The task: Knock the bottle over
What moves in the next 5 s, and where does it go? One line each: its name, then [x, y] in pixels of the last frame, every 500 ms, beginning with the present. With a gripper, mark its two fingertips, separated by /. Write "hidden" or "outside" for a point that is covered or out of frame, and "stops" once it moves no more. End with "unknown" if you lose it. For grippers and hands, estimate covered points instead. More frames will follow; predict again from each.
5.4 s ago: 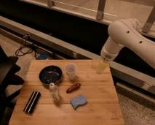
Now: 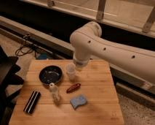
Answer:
robot's right gripper: [78, 74]/[79, 67] [75, 76]/[75, 73] [74, 79]/[75, 77] [73, 79]/[74, 77] [72, 79]/[73, 77] [68, 80]/[69, 78] [69, 82]/[70, 80] [64, 96]/[65, 94] [63, 96]/[64, 94] [63, 95]/[64, 93] [63, 93]/[64, 91]

